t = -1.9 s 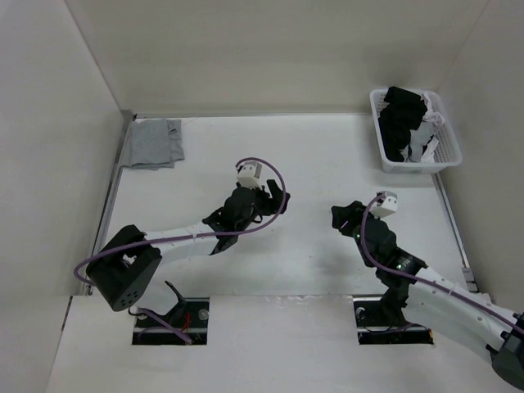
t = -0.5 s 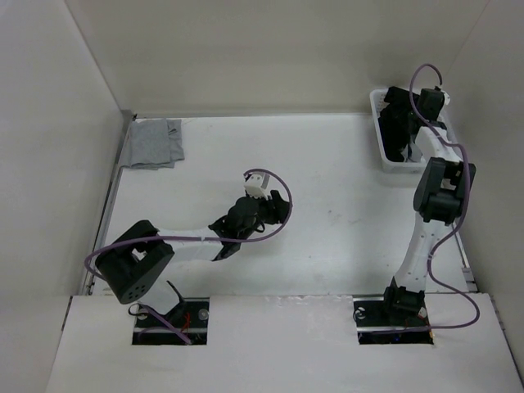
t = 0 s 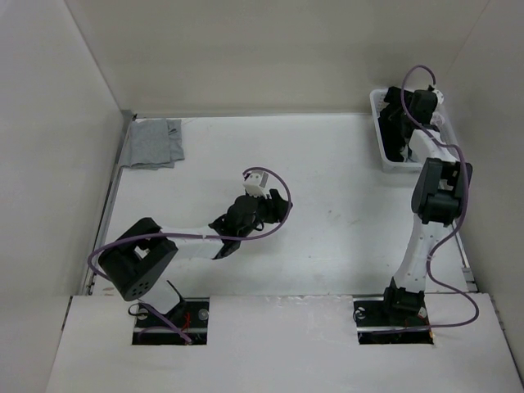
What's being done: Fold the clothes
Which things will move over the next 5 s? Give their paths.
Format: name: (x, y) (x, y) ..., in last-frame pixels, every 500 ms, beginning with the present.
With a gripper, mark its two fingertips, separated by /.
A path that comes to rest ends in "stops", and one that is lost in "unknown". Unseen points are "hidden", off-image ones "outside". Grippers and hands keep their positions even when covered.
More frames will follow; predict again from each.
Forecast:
black tank top: (400, 121) (378, 141) (324, 203) (290, 242) (291, 237) (290, 242) stops
robot's left gripper: (278, 201)/(291, 203) (268, 191)/(282, 192) (217, 172)/(230, 167) (247, 203)/(257, 202) (257, 211)/(269, 211) (250, 201)/(262, 200) (248, 201)/(259, 199) (241, 203)/(251, 201) stops
robot's right gripper: (393, 115)/(393, 115) (395, 61)/(395, 61) (341, 116)/(341, 116) (288, 159)/(288, 159) (298, 150)/(298, 150) (319, 157)/(325, 160) (280, 185)/(293, 185) (279, 185)/(290, 184) (283, 182)/(292, 182) (281, 182)/(288, 182) (283, 185)/(286, 184)

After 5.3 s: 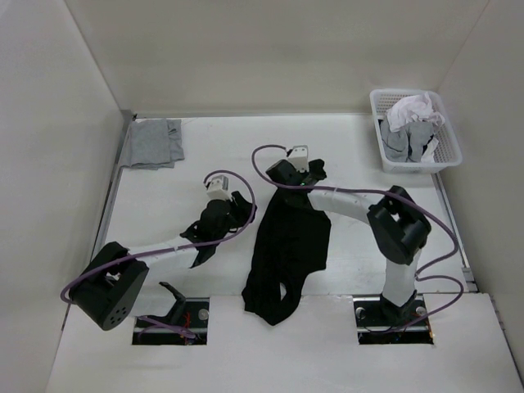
black tank top: (290, 242) (291, 240) (292, 239) (292, 239) (292, 239) (280, 233) (277, 190) (274, 168) (271, 173) stops
robot's left gripper: (245, 207)/(255, 205) (279, 201)/(290, 202) (296, 215)/(302, 217) (289, 233)/(300, 239) (281, 224)/(284, 225) (219, 200)/(222, 199) (224, 177)/(226, 175) (194, 110)/(198, 106) (199, 190)/(209, 180) (276, 185)/(284, 185) (288, 205)/(295, 202)
robot's right gripper: (302, 187)/(302, 187) (352, 203)/(352, 203) (353, 191)/(353, 191) (350, 184)/(350, 184) (349, 186)/(349, 186) (349, 186)/(349, 186) (346, 156)/(346, 156) (352, 116)/(352, 116) (312, 243)/(312, 243) (320, 241)/(320, 241) (321, 234)/(321, 234)

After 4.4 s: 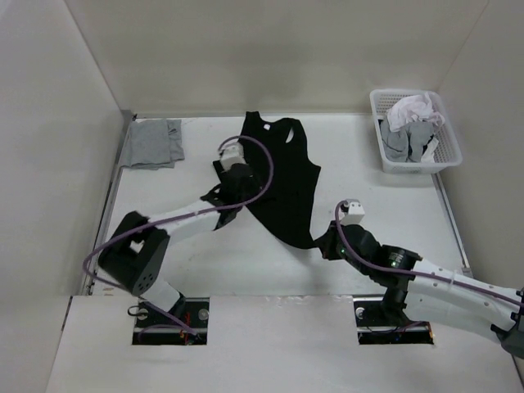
black tank top: (273, 175) (273, 175) (273, 175) (273, 174) (273, 174) (273, 174) (273, 174) (271, 181) (269, 193) (268, 200) (268, 206)
robot's left gripper: (249, 179)/(258, 176) (285, 206)/(293, 203) (289, 203)/(294, 198) (291, 199)/(293, 196) (284, 189)/(285, 186) (288, 191)/(291, 185) (286, 189)/(287, 187) (258, 202)/(258, 201) (210, 218)/(211, 217) (178, 231)/(179, 230) (184, 216)/(186, 214)
robot's right gripper: (315, 240)/(315, 240) (322, 235)/(322, 235) (320, 234)/(320, 234) (319, 237)/(319, 237) (317, 243)/(317, 243) (317, 244)/(317, 244) (316, 244)/(316, 244) (316, 246)/(316, 246) (325, 244)/(325, 244) (343, 281)/(343, 281) (346, 243)/(346, 243)

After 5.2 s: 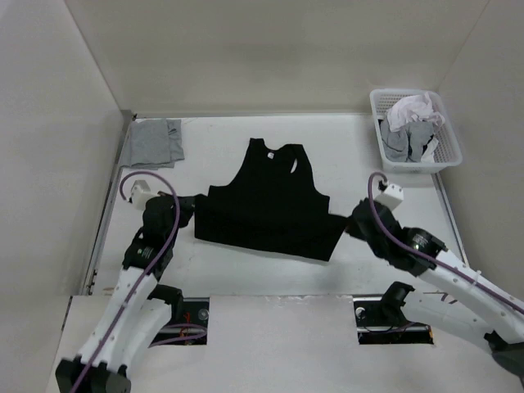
black tank top: (268, 208) (273, 181) (270, 176) (269, 174) (269, 174) (269, 174) (268, 176) (266, 184) (264, 193) (262, 202) (261, 209)
robot's left gripper: (191, 199)/(192, 197) (204, 139)/(205, 137) (207, 128)/(213, 119) (203, 196)/(210, 187) (206, 204)/(211, 198) (208, 203)/(209, 201) (205, 201)/(207, 199) (172, 172)/(174, 171) (186, 186)/(187, 185) (202, 168)/(203, 166) (198, 181)/(200, 179)
robot's right gripper: (348, 218)/(348, 218) (347, 147)/(347, 147) (326, 131)/(335, 135) (324, 195)/(330, 198) (324, 207)/(333, 211) (324, 210)/(327, 212) (324, 210)/(324, 210) (352, 205)/(352, 205) (339, 209)/(339, 209) (326, 180)/(326, 180) (328, 194)/(328, 194)

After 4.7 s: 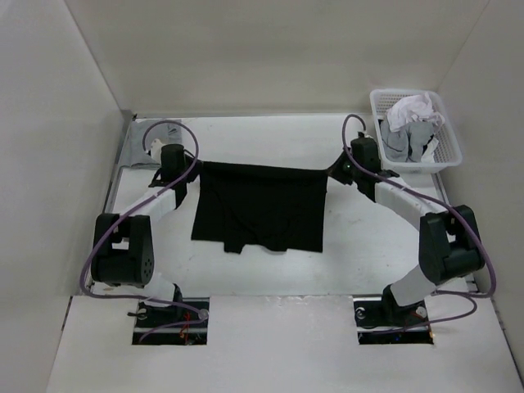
black tank top: (261, 205) (261, 211) (262, 216) (262, 221) (264, 222) (264, 220) (260, 220) (256, 220) (252, 220) stops
robot's left gripper: (200, 163)/(201, 161) (195, 191)/(196, 189) (185, 221)/(187, 215) (217, 217)/(222, 213) (242, 211)/(247, 208) (238, 199)/(244, 197) (192, 187)/(197, 183) (215, 200)/(221, 196) (216, 232)/(225, 226) (220, 235)/(227, 230) (223, 235)/(226, 232)
robot's right gripper: (326, 171)/(326, 171) (327, 202)/(327, 202) (322, 240)/(327, 242) (320, 225)/(329, 231) (318, 226)/(318, 226) (309, 206)/(309, 206) (212, 211)/(223, 212) (251, 203)/(251, 204) (228, 190)/(236, 189) (223, 199)/(231, 196) (229, 197)/(229, 197)

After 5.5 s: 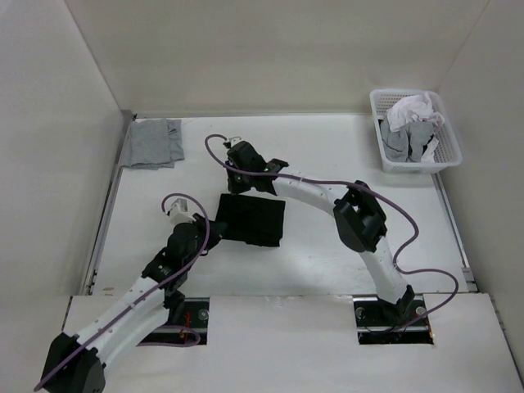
black tank top: (251, 219) (246, 223) (245, 224) (245, 224) (240, 223) (231, 221) (223, 219) stops
robot's left gripper: (223, 224)/(225, 223) (217, 234)/(218, 233) (215, 237)/(217, 236) (216, 236)/(217, 235) (217, 233)/(218, 232) (199, 226)/(201, 225) (185, 240)/(190, 234) (200, 222)/(208, 215) (194, 202)/(202, 194) (202, 201)/(206, 198) (194, 203)/(196, 201)
robot's right gripper: (229, 189)/(229, 189) (215, 190)/(219, 189) (222, 199)/(225, 198) (221, 204)/(225, 202) (227, 200)/(227, 200) (208, 179)/(208, 179) (199, 190)/(211, 188) (231, 190)/(231, 190) (248, 213)/(257, 212) (253, 214)/(261, 215) (254, 213)/(254, 213)

